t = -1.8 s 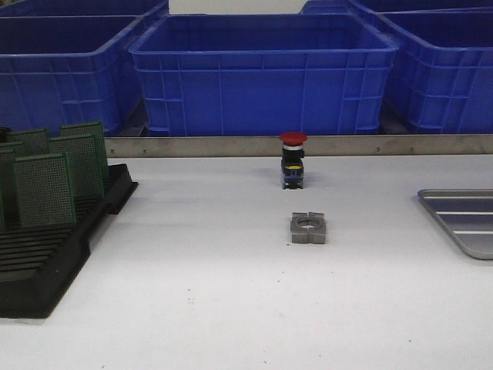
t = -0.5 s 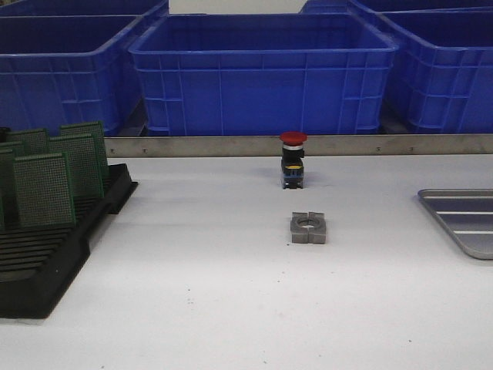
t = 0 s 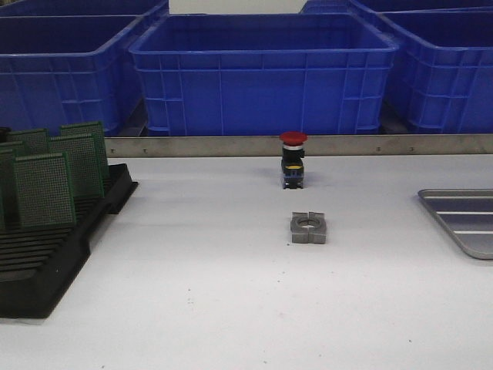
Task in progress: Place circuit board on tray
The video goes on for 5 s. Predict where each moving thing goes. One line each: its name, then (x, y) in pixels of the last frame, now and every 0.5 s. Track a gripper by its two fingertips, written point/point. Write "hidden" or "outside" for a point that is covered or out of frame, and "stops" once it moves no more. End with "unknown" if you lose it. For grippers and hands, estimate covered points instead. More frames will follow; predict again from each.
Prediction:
green perforated circuit board: (45, 190) (45, 190) (45, 190) (45, 190) (45, 190) (46, 178) (49, 151) (118, 75) (212, 65) (232, 66) (231, 66)
robot's left gripper: outside outside outside (12, 106)/outside (31, 151)/(10, 169) (38, 177)/(25, 189) (40, 148)/(39, 148) (97, 51)/(96, 51) (217, 51)/(217, 51) (221, 51)/(221, 52) (222, 51)/(222, 52)

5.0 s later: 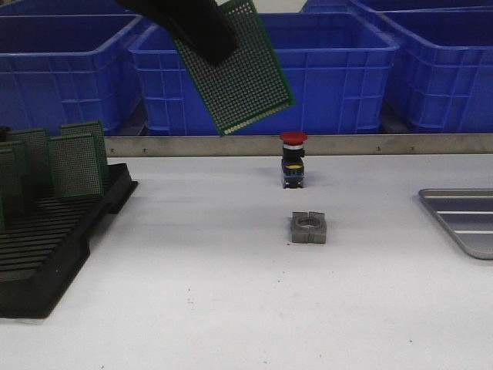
green perforated circuit board: (231, 66) (231, 66) (231, 66) (231, 66) (229, 68) (264, 71) (424, 62) (483, 150) (484, 196) (480, 217) (480, 221)
robot's right gripper: outside outside (403, 21)/(415, 32) (281, 65)/(294, 72) (262, 73)/(263, 74) (270, 80)/(270, 80) (447, 49)/(447, 49) outside outside (487, 190)/outside outside

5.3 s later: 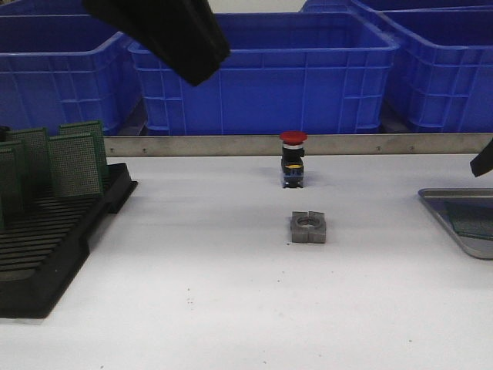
green perforated circuit board: (76, 166) (76, 166) (76, 166) (75, 167) (69, 158) (143, 96) (247, 50) (277, 76) stops
robot's left gripper: (212, 58)/(200, 70) (86, 55)/(77, 79) (67, 117)/(58, 140) (71, 149)/(62, 171) (61, 155)/(60, 156) (115, 70)/(115, 71) (254, 56)/(254, 56) (267, 74)/(267, 74) stops
robot's right gripper: outside outside outside outside outside outside (491, 167)/outside (438, 89)/(452, 115) (384, 37)/(389, 53) (324, 51)/(330, 61) (312, 85)/(318, 93)

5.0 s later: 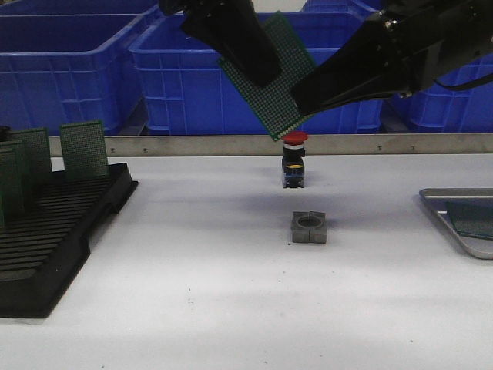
green perforated circuit board: (277, 76) (285, 80) (292, 84) (399, 70) (449, 121) (478, 188) (477, 212) (472, 219) stops
robot's left gripper: (266, 74)/(266, 74) (266, 74)/(266, 75) (266, 70)/(266, 78) (266, 70)/(266, 79) (266, 70)/(266, 79) (266, 70)/(266, 79) (266, 70)/(266, 79) (266, 70)/(267, 78) outside outside outside
robot's right gripper: (312, 85)/(318, 93) (302, 93)/(302, 94) (306, 94)/(306, 94) (418, 76)/(418, 76) outside outside outside outside (472, 95)/outside (460, 5)/outside outside

